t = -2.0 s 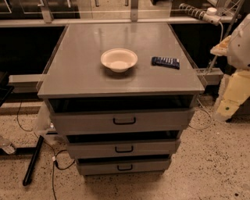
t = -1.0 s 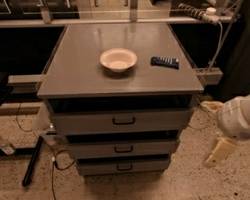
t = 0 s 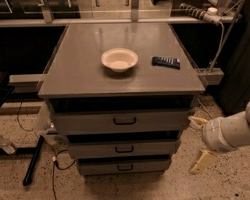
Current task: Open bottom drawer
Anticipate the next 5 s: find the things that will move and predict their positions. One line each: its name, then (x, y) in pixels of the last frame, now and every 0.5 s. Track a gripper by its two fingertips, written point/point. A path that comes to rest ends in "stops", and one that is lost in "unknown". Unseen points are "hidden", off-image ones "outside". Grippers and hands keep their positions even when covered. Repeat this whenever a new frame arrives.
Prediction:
white gripper with yellow fingers: (189, 118)/(191, 173) (183, 125)/(183, 174) (178, 131)/(177, 178) (174, 138)/(173, 181) (169, 145)/(169, 186) (163, 151)/(165, 191) (159, 155)/(162, 194) (158, 155)/(160, 192) (159, 155)/(160, 190) (156, 156)/(157, 192) (155, 157)/(155, 193)

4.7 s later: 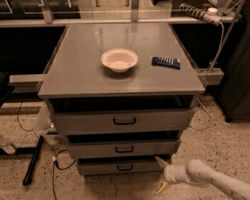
white gripper with yellow fingers: (155, 157)/(156, 193) (155, 157)/(155, 193) (154, 158)/(154, 193) (153, 159)/(153, 194) (152, 158)/(151, 192) (151, 156)/(149, 189) (152, 155)/(149, 186) (152, 155)/(148, 184) (152, 155)/(148, 182) (150, 155)/(147, 181) (148, 158)/(146, 177)

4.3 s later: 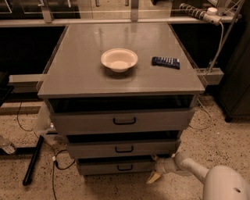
grey drawer with black handle: (124, 165) (124, 166) (124, 167) (124, 169) (124, 169) (124, 169) (124, 170) (124, 170) (125, 171) (125, 174) (125, 175)
white gripper with yellow fingers: (151, 155)/(147, 183) (149, 157)/(146, 178) (147, 159)/(146, 174) (146, 163)/(146, 172) (146, 164)/(146, 172) (146, 164)/(146, 172) (149, 162)/(148, 180) (154, 161)/(151, 187) (156, 167)/(153, 186) (155, 173)/(154, 183) (155, 175)/(155, 182)

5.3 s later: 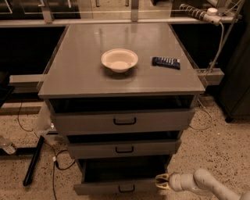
white gripper with yellow fingers: (156, 177)/(156, 185) (156, 176)/(156, 183) (157, 170)/(157, 191) (159, 166)/(158, 197) (157, 170)/(155, 190) (156, 180)/(156, 189) (157, 182)/(157, 191) (158, 186)/(158, 194) (159, 187)/(158, 195) (159, 186)/(159, 195) (160, 184)/(159, 196)

